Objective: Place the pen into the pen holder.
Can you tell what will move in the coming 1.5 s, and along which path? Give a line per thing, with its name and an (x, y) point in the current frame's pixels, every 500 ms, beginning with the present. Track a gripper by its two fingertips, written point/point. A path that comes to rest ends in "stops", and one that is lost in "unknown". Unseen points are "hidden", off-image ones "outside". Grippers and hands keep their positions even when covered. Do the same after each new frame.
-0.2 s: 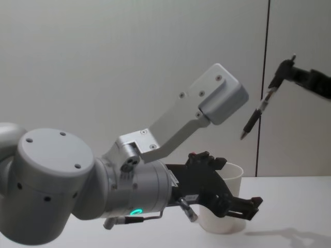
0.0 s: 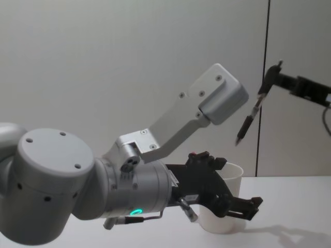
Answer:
black pen: (259, 103) (233, 130) (218, 187) hidden
right gripper: (268, 79)/(272, 75) (237, 106)/(242, 103) (216, 127)/(228, 120) (209, 128)/(230, 120)

